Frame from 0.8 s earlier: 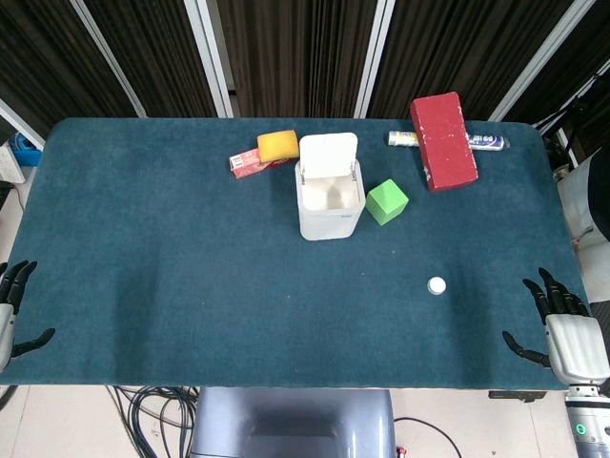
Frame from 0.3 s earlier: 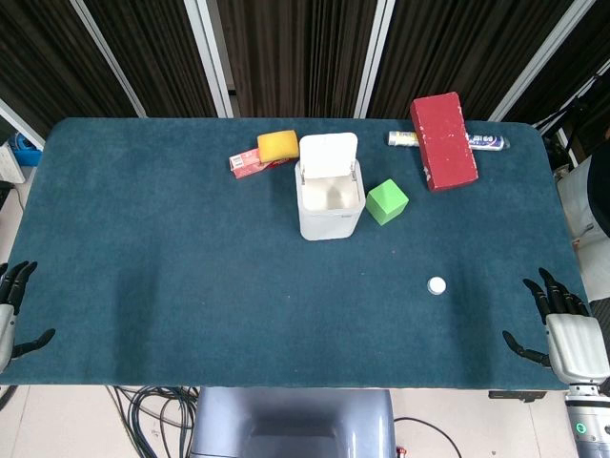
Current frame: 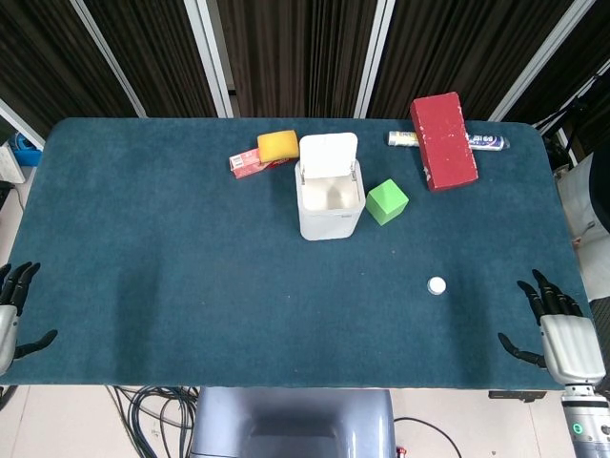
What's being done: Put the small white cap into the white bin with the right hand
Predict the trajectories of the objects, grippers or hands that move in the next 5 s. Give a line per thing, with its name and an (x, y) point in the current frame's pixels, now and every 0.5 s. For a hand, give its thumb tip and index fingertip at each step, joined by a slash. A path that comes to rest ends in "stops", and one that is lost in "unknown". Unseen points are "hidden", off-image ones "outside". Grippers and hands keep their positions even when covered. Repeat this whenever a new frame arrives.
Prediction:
small white cap: (437, 285) (437, 285) (437, 285) (437, 285) (437, 286) (432, 282) (406, 260) (369, 224) (335, 198) (335, 198) hidden
right hand: (499, 334)/(518, 282) (471, 314)/(481, 269) (448, 300)/(453, 264) (434, 296)/(444, 272) (429, 294)/(441, 276) (424, 288)/(436, 272) (399, 268)/(410, 250) (362, 234)/(374, 213) (328, 207)/(341, 188) (327, 208)/(338, 185) (329, 207)/(338, 175)

